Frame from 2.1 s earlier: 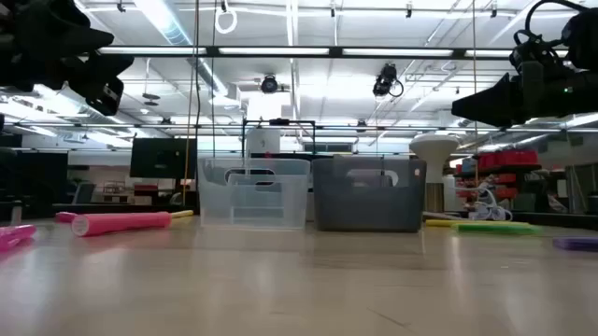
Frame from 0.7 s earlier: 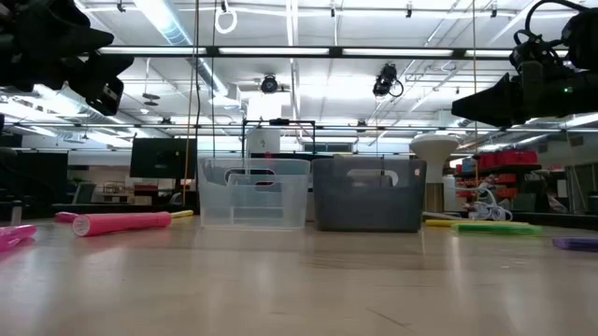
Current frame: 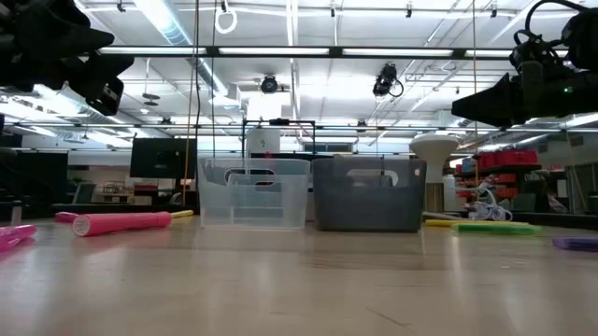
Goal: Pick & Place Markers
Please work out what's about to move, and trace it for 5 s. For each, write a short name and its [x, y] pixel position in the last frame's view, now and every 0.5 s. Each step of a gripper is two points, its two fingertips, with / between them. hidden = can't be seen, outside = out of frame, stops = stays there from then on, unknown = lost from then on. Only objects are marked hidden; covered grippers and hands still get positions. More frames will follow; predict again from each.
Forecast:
robot's left gripper: [132, 62]/[112, 43] [133, 62]/[113, 43] [135, 63]/[116, 44] [127, 51]/[106, 29] [120, 24]/outside [139, 9]/outside [165, 10]/outside [120, 40]/[142, 24] [76, 65]/[103, 56] [87, 116]/[116, 114] [101, 163]/[130, 164]

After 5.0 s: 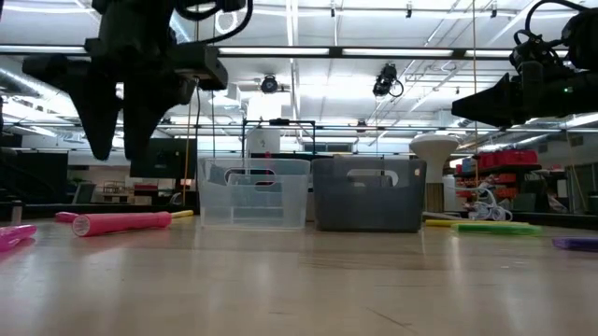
thick pink marker: [121, 223] [123, 223] [132, 223] [111, 203] [91, 184] [76, 157] [71, 121] [138, 106] [203, 124] [231, 144] [238, 167]
robot's left gripper: [101, 163]/[130, 164] [99, 196]/[128, 198] [107, 231]/[136, 234] [117, 237]/[132, 238] [83, 212]/[98, 213] [45, 153]/[62, 153] [42, 114]/[58, 112] [127, 113]/[140, 112] [201, 127]/[212, 126] [234, 134]/[244, 132] [232, 163]/[242, 162]

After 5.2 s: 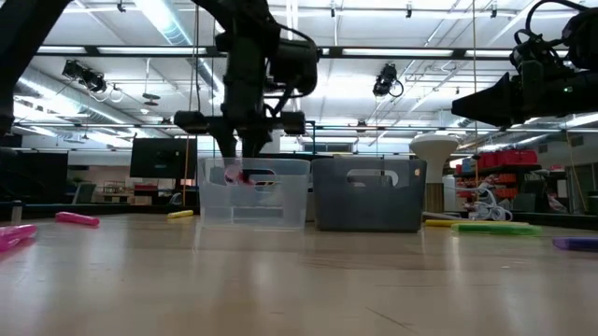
thick pink marker: [240, 176] [245, 201] [241, 216] stops
robot's left gripper: [232, 182]/[242, 183] [235, 206]/[245, 207] [229, 206]/[252, 207] [230, 193]/[262, 193] [241, 153]/[264, 142] [213, 127]/[205, 114] [187, 117]/[159, 101] [113, 124]/[59, 104] outside outside outside

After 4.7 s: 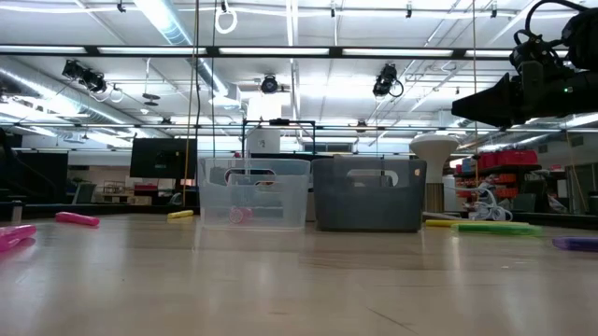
thick teal marker: hidden hidden hidden hidden hidden [4, 173] [15, 163] [57, 101] [160, 107] [237, 131] [264, 139]
robot's left gripper: outside outside outside outside outside outside outside [21, 95]/[38, 95] [152, 114]/[165, 113] [230, 135]/[241, 134] [258, 143]/[268, 142]

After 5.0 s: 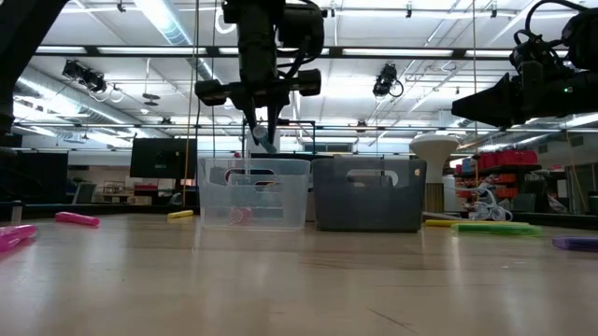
thick teal marker: [264, 139] [263, 161] [263, 197] [263, 201] [264, 206] [266, 211] [268, 216] stops
robot's left gripper: [258, 143]/[268, 142] [256, 165]/[266, 165] [255, 201]/[264, 202] [253, 204]/[268, 206] [250, 204]/[276, 206] [255, 184]/[281, 184] [259, 147]/[286, 143] [253, 129]/[282, 122] [257, 121]/[256, 104] [242, 104]/[204, 96] [152, 112]/[97, 105]

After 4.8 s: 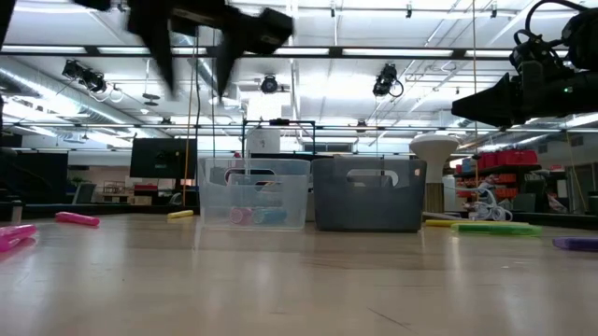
slim pink highlighter: [13, 235] [13, 235] [13, 235] [13, 235] [15, 235] [20, 236] [21, 236] [40, 236] [52, 235] [71, 196] [91, 150]
robot's left gripper: [212, 107]/[166, 100] [87, 119]/[22, 111] [55, 142]/outside [50, 187]/outside [29, 232]/outside [29, 243]/outside [63, 238]/outside [46, 249]/outside [28, 255]/[11, 255] [66, 204]/[52, 203] [96, 155]/[91, 151]

